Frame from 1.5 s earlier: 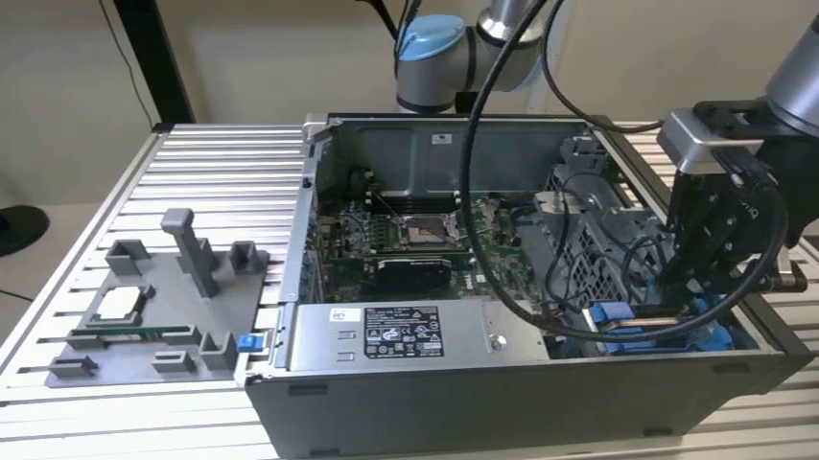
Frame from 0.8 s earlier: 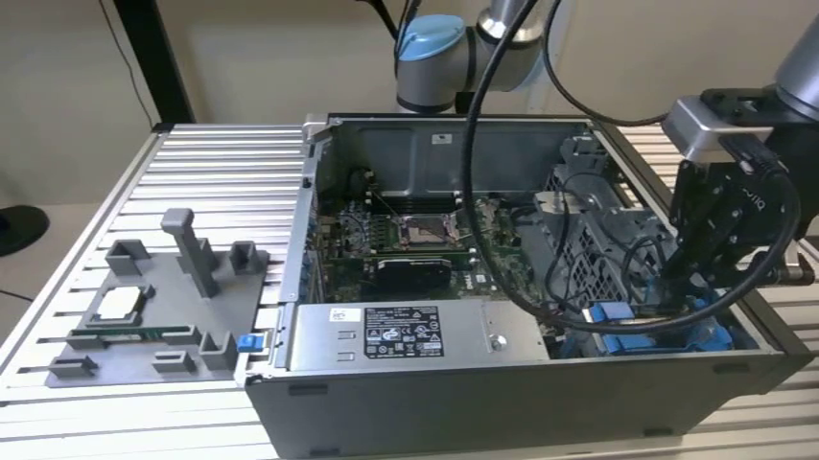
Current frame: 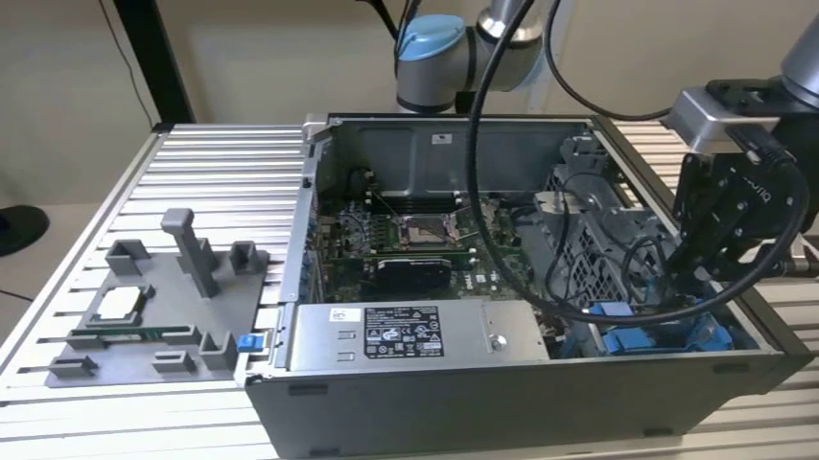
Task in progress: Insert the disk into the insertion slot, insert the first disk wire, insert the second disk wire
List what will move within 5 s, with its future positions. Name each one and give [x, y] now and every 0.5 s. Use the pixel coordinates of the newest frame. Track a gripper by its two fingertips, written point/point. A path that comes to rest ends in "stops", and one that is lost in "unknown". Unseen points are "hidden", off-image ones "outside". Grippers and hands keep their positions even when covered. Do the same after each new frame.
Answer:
gripper: [679, 278]/[679, 278] [689, 276]/[689, 276] [692, 269]/[692, 269] [697, 267]/[697, 267] [701, 267]/[701, 267] [687, 226]/[737, 300] [688, 228]/[738, 301] [684, 229]/[733, 302] [683, 226]/[731, 300] [684, 222]/[728, 297] [685, 219]/[727, 295]

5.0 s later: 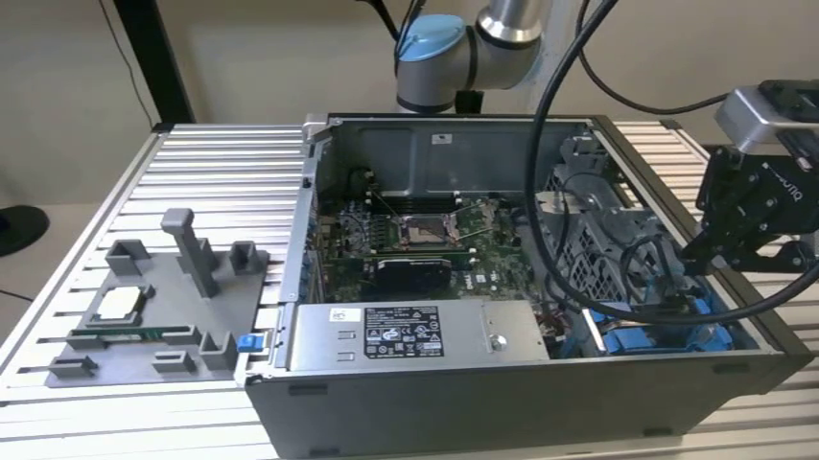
gripper: [685, 219]/[727, 295] [685, 218]/[726, 295] [695, 263]/[695, 263] [694, 264]/[694, 264] [697, 261]/[697, 261] [701, 258]/[701, 258] [697, 262]/[697, 262] [679, 268]/[679, 268] [660, 272]/[660, 272] stops

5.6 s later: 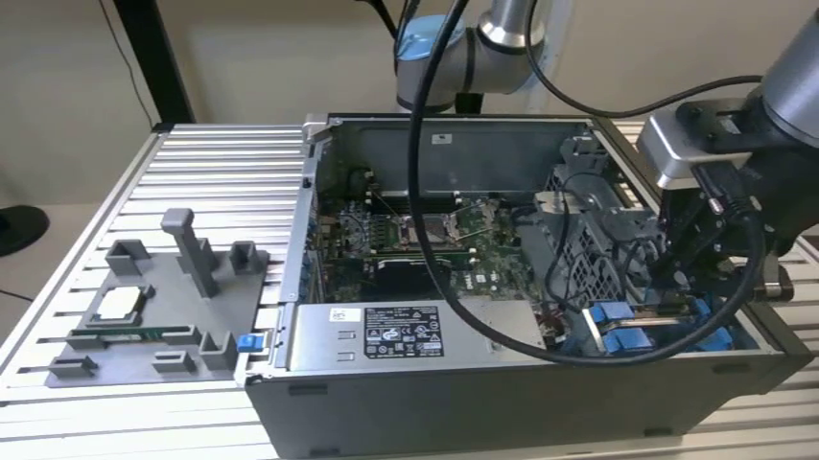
gripper: [663, 280]/[663, 280] [658, 286]/[658, 286] [654, 292]/[654, 292] [651, 296]/[651, 296] [653, 295]/[653, 295] [658, 294]/[658, 294] stops

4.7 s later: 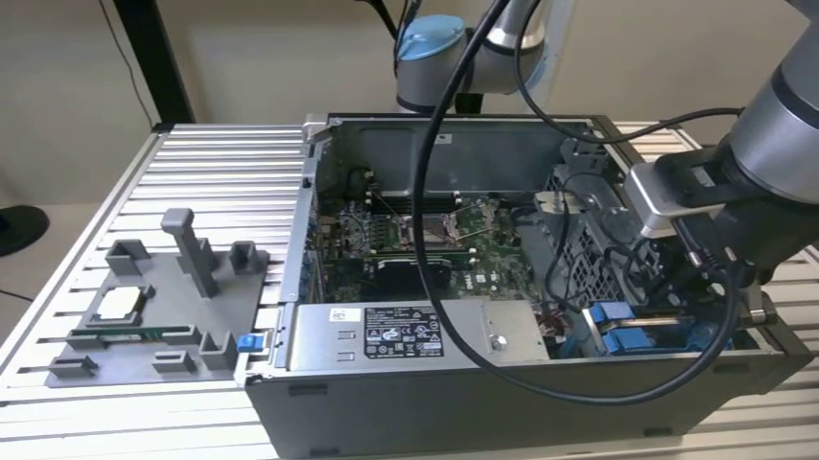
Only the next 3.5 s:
gripper: [660, 298]/[660, 298] [659, 299]/[659, 299] [658, 300]/[658, 300] [657, 301]/[657, 301] [642, 256]/[686, 340] [648, 247]/[692, 332] [655, 234]/[703, 320] [662, 222]/[712, 309]

